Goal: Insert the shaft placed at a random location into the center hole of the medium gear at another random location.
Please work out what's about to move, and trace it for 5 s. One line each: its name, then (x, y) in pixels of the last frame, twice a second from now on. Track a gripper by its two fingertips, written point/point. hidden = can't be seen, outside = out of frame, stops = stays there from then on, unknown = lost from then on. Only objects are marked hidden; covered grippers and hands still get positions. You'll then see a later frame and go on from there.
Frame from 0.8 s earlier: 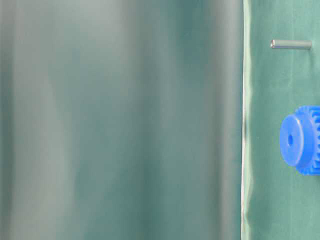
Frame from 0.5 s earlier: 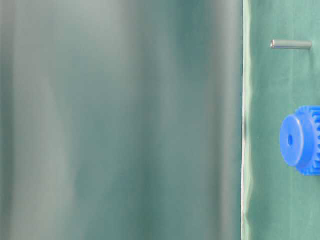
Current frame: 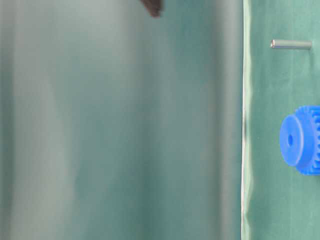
silver metal shaft: (291, 44) (291, 44) (291, 44) (291, 44) (283, 45) (265, 48) (247, 50) (240, 70) (242, 111) (249, 138) (256, 142)
black robot gripper: (157, 16)/(154, 14) (227, 36)/(218, 33) (274, 50)/(260, 46) (279, 50)/(269, 47) (269, 50)/(265, 49) (251, 53)/(248, 51) (233, 55)/(231, 53) (225, 75)/(223, 73) (226, 115)/(224, 113) (231, 143)/(230, 140) (238, 148)/(237, 145)

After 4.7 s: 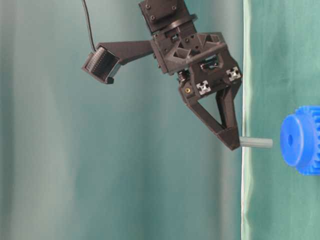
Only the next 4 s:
silver metal shaft: (253, 142) (258, 142) (264, 142) (270, 142) (265, 141) (262, 141) (273, 141) hidden hidden
black robot gripper: (235, 148)/(234, 145) (241, 148)/(239, 146) (247, 149)/(245, 146) (253, 149)/(251, 147) (247, 149)/(245, 146) (245, 149)/(243, 146) (263, 148)/(261, 145) (280, 146)/(277, 144) (290, 147)/(280, 141)

